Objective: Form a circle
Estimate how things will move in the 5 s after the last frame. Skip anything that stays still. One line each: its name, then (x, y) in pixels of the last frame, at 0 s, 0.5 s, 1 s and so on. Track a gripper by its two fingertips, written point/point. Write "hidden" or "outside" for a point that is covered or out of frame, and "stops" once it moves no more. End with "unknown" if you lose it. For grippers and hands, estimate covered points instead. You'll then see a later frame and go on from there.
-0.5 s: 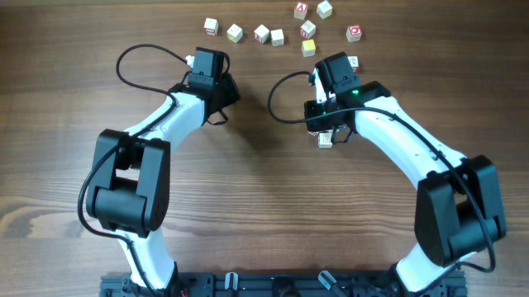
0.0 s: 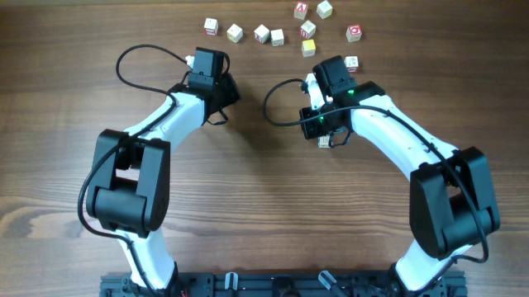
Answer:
robot's left gripper: (224, 94)/(229, 92) (224, 94)/(229, 92) (224, 94)/(229, 92) (224, 94)/(229, 92) (224, 94)/(229, 92) (224, 94)/(229, 92) (220, 74)/(221, 74) (237, 94)/(238, 94) (211, 114)/(269, 113) stops
robot's right gripper: (305, 128)/(307, 127) (307, 136)/(308, 136) (311, 134)/(311, 134) (312, 133)/(313, 133) (312, 133)/(313, 133) (309, 137)/(309, 136) (337, 95)/(337, 95) (421, 99)/(434, 99) (423, 74)/(485, 80) (399, 76)/(457, 85) (434, 124)/(487, 136)

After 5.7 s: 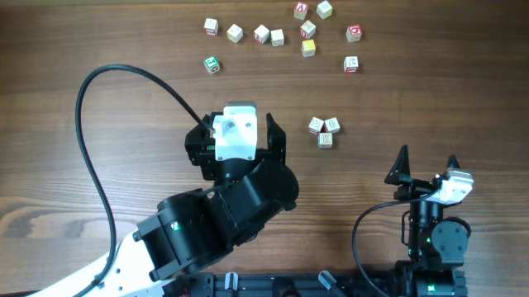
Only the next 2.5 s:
robot's left gripper: (211, 114)/(269, 113) (206, 118)/(263, 122) (164, 127)/(210, 115) (129, 162)/(171, 153) stops

